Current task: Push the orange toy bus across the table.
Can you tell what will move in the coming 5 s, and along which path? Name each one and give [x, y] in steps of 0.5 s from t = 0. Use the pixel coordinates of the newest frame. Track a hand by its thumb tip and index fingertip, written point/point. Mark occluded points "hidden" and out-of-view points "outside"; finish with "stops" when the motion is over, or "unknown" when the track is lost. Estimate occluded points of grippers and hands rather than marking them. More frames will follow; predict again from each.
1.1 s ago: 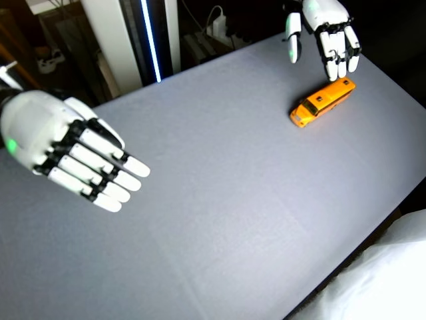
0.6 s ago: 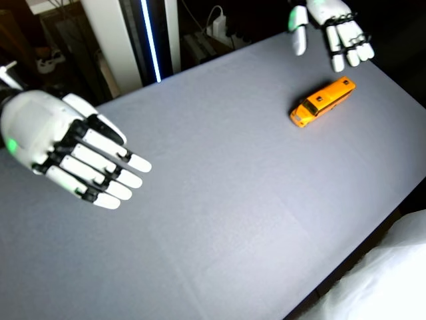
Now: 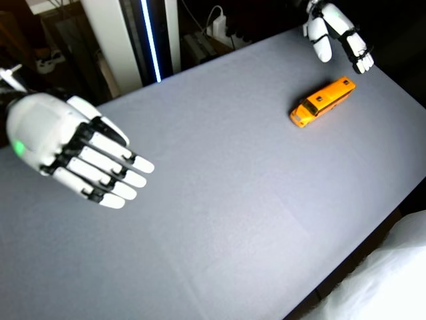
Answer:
orange toy bus: [323, 102] [323, 102] [323, 102] [323, 102] [316, 104] [300, 106] [284, 106] [269, 106] [260, 106] [255, 107] [254, 107]
right hand: [326, 61]/[362, 72] [324, 65]/[361, 78] [324, 68]/[359, 82] [322, 69]/[354, 85] [312, 73]/[342, 91] [298, 77]/[330, 98] [284, 74]/[317, 99] [267, 67]/[300, 97] [250, 63]/[278, 97] [234, 58]/[256, 95] [236, 55]/[258, 90]

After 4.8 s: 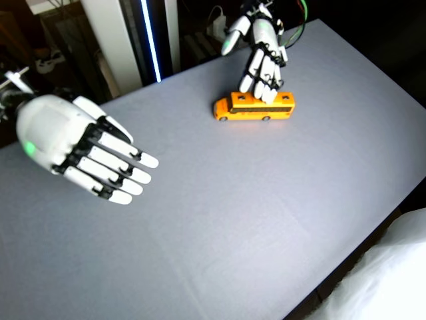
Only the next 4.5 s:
orange toy bus: [254, 107] [254, 107] [256, 106] [263, 107] [258, 109] [249, 111] [230, 117] [208, 123] [187, 130] [158, 139]
left hand: [132, 141]/[157, 164] [131, 143]/[156, 165] [132, 142]/[156, 164] [131, 143]/[156, 164] [131, 143]/[156, 164] [131, 143]/[155, 165] [131, 143]/[155, 165] [132, 142]/[155, 165] [132, 142]/[155, 165] [132, 126]/[158, 148]
right hand: [224, 54]/[243, 91] [252, 57]/[280, 89] [272, 76]/[295, 102] [285, 78]/[307, 101] [278, 73]/[299, 97] [267, 70]/[288, 95] [265, 69]/[286, 95] [264, 68]/[287, 95] [264, 67]/[287, 95] [293, 49]/[345, 73]

